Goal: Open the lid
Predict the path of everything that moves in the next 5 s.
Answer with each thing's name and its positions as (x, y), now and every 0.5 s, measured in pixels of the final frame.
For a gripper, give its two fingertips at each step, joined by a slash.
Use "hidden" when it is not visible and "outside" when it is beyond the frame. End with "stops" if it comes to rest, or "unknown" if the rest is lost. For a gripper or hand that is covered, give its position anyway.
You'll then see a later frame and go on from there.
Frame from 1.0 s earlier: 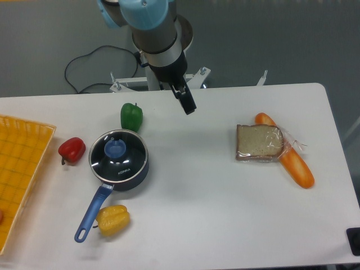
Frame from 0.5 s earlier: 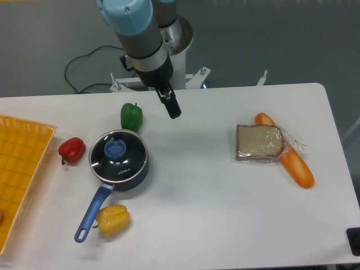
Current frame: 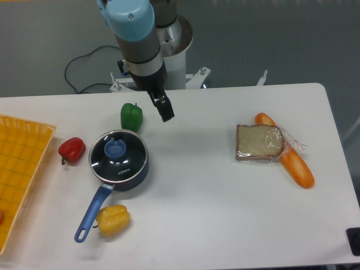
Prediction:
gripper: (166, 119)/(151, 94) (163, 119)/(142, 97) (155, 127)/(128, 109) (148, 138)/(117, 127) (142, 146)/(108, 141) (131, 151)/(99, 147) (130, 154)/(99, 150) (134, 156)/(103, 152) stops

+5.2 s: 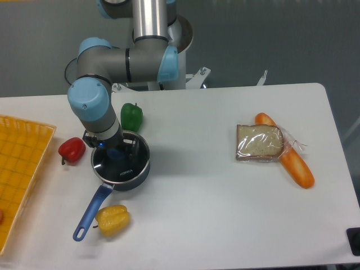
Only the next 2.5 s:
glass lid with blue knob: (120, 157) (120, 158) (119, 159) (121, 159) (127, 158) (132, 155)
gripper: (129, 156)/(105, 153) (127, 157)/(106, 154) (126, 158)/(106, 154) (126, 159)/(106, 154) (135, 157)/(116, 148) (138, 154)/(121, 143)

